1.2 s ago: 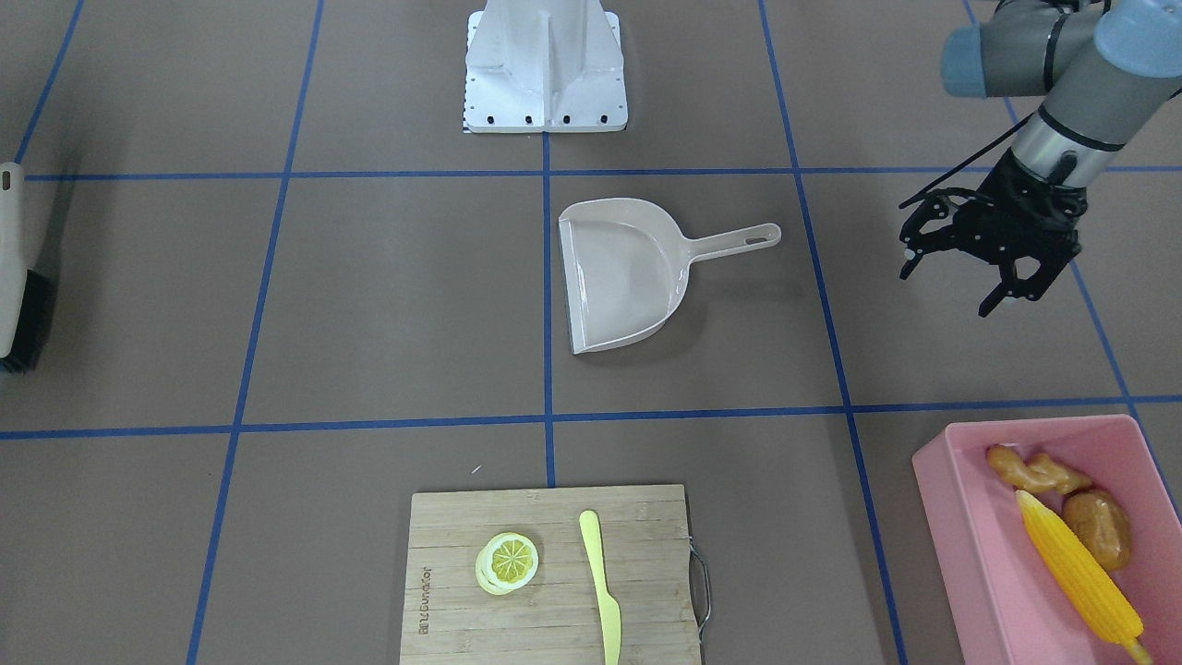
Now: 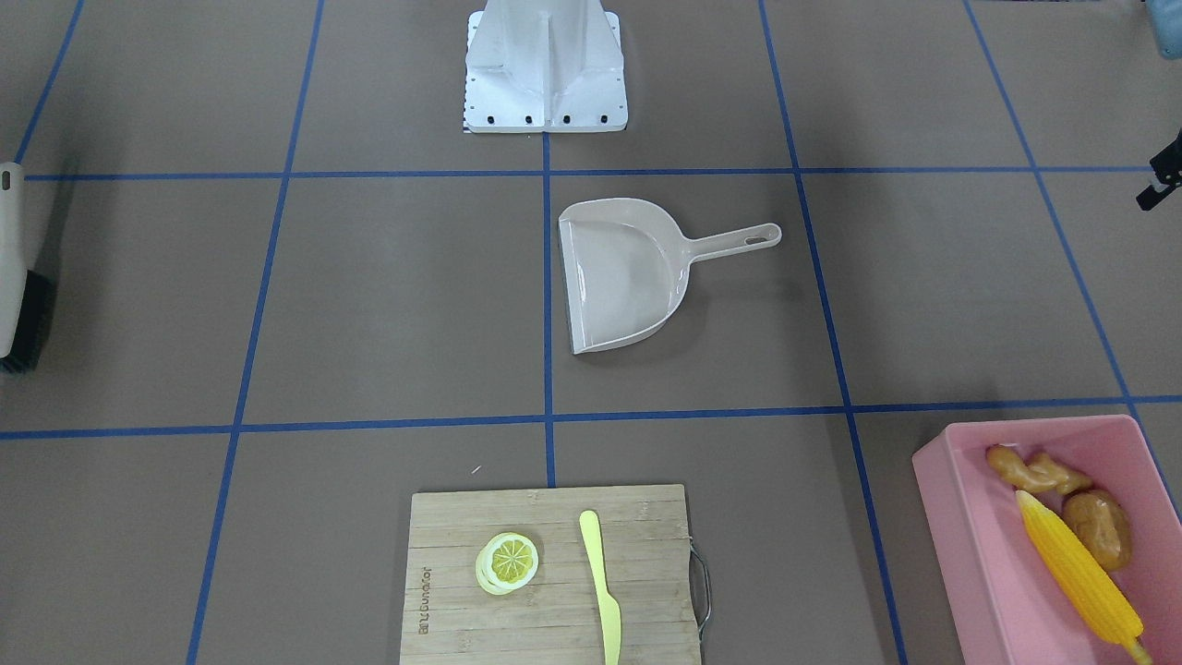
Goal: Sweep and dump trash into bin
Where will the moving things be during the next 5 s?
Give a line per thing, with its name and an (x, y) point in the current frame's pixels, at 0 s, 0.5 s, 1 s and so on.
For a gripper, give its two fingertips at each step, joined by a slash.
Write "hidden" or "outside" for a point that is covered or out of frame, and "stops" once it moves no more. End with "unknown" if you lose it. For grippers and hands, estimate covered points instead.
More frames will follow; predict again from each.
robot's left gripper: outside/(1141, 203) outside/(1166, 184) outside outside stops

